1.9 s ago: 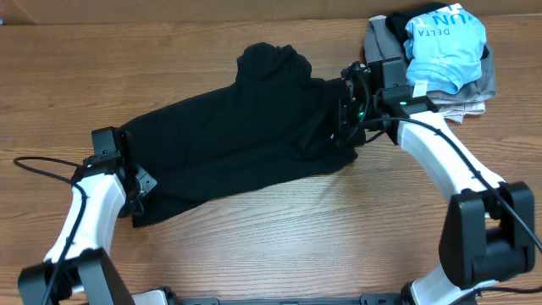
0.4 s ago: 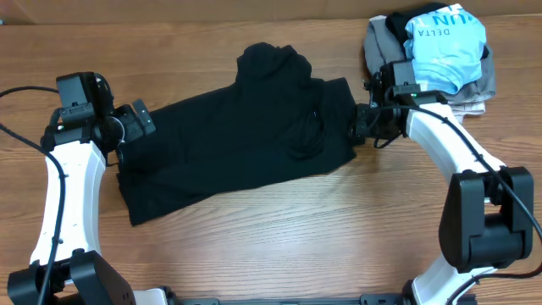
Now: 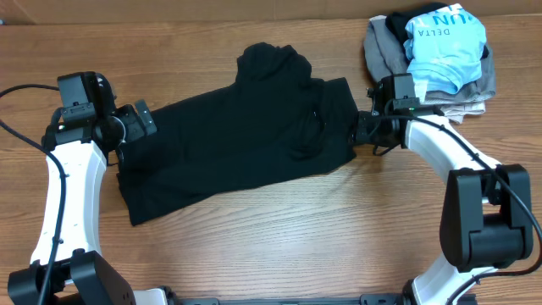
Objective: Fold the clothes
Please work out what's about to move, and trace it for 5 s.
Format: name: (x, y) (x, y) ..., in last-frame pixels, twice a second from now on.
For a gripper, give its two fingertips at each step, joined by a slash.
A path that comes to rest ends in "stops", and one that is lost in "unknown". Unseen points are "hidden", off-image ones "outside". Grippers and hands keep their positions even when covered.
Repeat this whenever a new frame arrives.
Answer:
black t-shirt: (246, 136) (249, 138) (262, 145) (268, 152) (268, 152) (268, 152) (268, 152) (267, 151) (266, 150) stops
robot's left gripper: (111, 137)/(150, 119) (112, 137)/(151, 119) (112, 136)/(151, 119) (109, 134)/(150, 119) (112, 114)/(153, 103) (123, 104)/(160, 97) (136, 111)/(167, 109) (140, 119)/(159, 118) (148, 115)/(148, 115) (141, 98)/(141, 98) (141, 98)/(141, 98)
robot's right gripper: (351, 131)/(366, 134) (358, 141)/(361, 142) (387, 172)/(387, 172) (388, 183)/(407, 192) (367, 115)/(409, 121) (328, 72)/(366, 65) (317, 73)/(352, 64) (318, 74)/(347, 66) (325, 61)/(342, 56) (312, 87)/(345, 82) (317, 74)/(328, 73)

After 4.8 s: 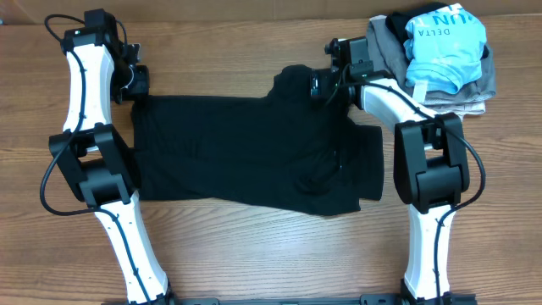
black t-shirt: (263, 148) (262, 148) (260, 150) (257, 160) (257, 160) (257, 160) (257, 160) (257, 160) (257, 160) (254, 154) (251, 148)
robot's left gripper: (141, 98)/(141, 98) (141, 98)/(141, 98) (135, 99)/(135, 99) (135, 106)/(135, 106) (134, 103)/(134, 103) (134, 103)/(134, 103) (134, 102)/(134, 102) (134, 102)/(134, 102) (134, 101)/(134, 101) (121, 65)/(121, 65) (116, 69)/(116, 69)
robot's right gripper: (312, 82)/(339, 79) (324, 83)/(325, 83) (335, 88)/(335, 88) (329, 142)/(339, 143) (308, 110)/(329, 107) (303, 122)/(323, 115) (309, 121)/(317, 118) (303, 129)/(316, 123) (307, 121)/(307, 121) (320, 68)/(320, 68) (319, 92)/(319, 92)

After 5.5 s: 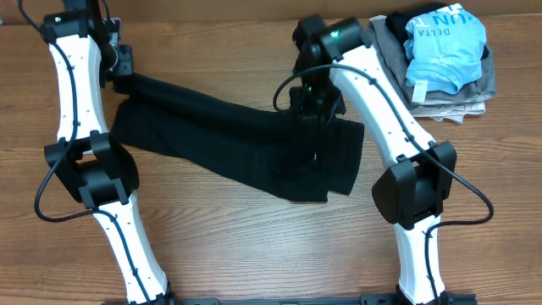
black t-shirt: (247, 141) (249, 144) (250, 145) (250, 145) (249, 147) (248, 149) (253, 149) (261, 150) stops
robot's left gripper: (121, 76)/(121, 76) (111, 100)/(138, 99) (102, 98)/(139, 99) (123, 113)/(151, 117) (136, 130)/(136, 130) (117, 128)/(118, 127) (182, 122)/(183, 122) (213, 128)/(245, 140) (208, 89)/(245, 101) (175, 59)/(219, 68) (132, 50)/(181, 53)
robot's right gripper: (307, 127)/(307, 127) (289, 157)/(311, 154) (275, 150)/(316, 144) (264, 155)/(305, 147) (262, 151)/(302, 143) (274, 135)/(314, 131) (302, 111)/(341, 112) (313, 105)/(352, 108) (312, 101)/(351, 105) (315, 106)/(354, 111) (345, 108)/(390, 112)

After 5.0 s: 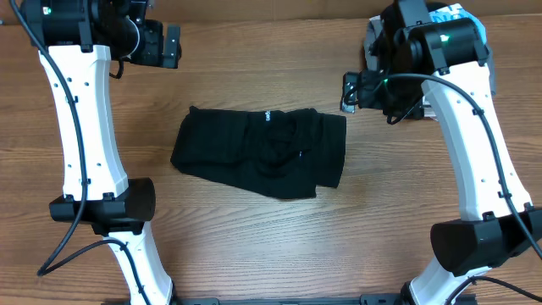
black t-shirt: (263, 150) (263, 150) (263, 150) (263, 150) (263, 150) (263, 150) (262, 150) (263, 150) (264, 151) (273, 152) (288, 154)
robot's left gripper: (132, 50)/(181, 53) (151, 70)/(195, 74) (159, 75)/(200, 79) (164, 80)/(203, 85) (167, 85)/(205, 89) (169, 84)/(207, 89) (169, 84)/(207, 88) (164, 84)/(203, 89) stops
robot's right gripper: (345, 108)/(390, 112) (342, 117)/(384, 123) (349, 126)/(388, 134) (344, 135)/(378, 142) (329, 158)/(360, 164) (325, 157)/(356, 162) (310, 156)/(339, 156) (336, 157)/(357, 163) (335, 151)/(358, 155) (334, 163)/(334, 163) (377, 155)/(377, 156)

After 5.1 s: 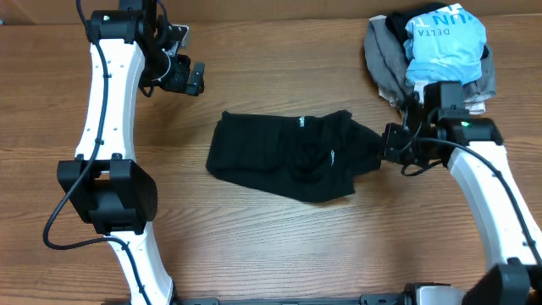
black t-shirt: (291, 154) (266, 148) (254, 152) (256, 150) (257, 150) (257, 149) (260, 148) (268, 146) (276, 144) (283, 139) (289, 129)
robot's left gripper: (163, 83)/(202, 88) (162, 70)/(202, 76) (119, 70)/(158, 67) (123, 82)/(161, 78) (148, 80)/(185, 82) (147, 80)/(185, 82) (147, 80)/(185, 82) (149, 77)/(186, 78) (138, 77)/(175, 76) (124, 79)/(161, 77) (124, 79)/(161, 77)
robot's right gripper: (376, 148)/(376, 148) (275, 126)/(275, 126) (190, 160)/(208, 147) (237, 133)/(274, 123) (277, 177)/(289, 174) (282, 190)/(300, 185) (311, 165)/(329, 166) (346, 119)/(370, 121) (255, 163)/(280, 146) (262, 184)/(284, 160) (275, 175)/(279, 172)

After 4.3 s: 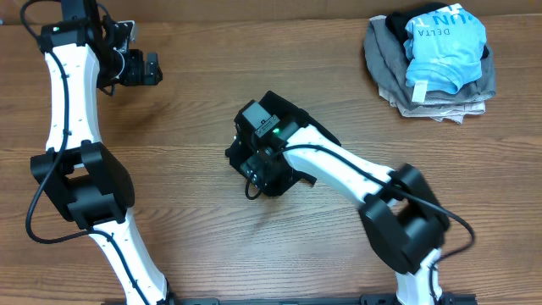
black t-shirt: (280, 143) (286, 133) (292, 123) (315, 105) (364, 75) (413, 44) (441, 35) (441, 33) (430, 40) stops
robot's right gripper: (258, 178)/(283, 155) (265, 181)/(281, 164) (284, 159)/(286, 158) (347, 58)/(349, 58) outside (468, 14)/(470, 13) (385, 38)/(417, 33) outside (417, 43)/(445, 47) (420, 45)/(457, 55) outside

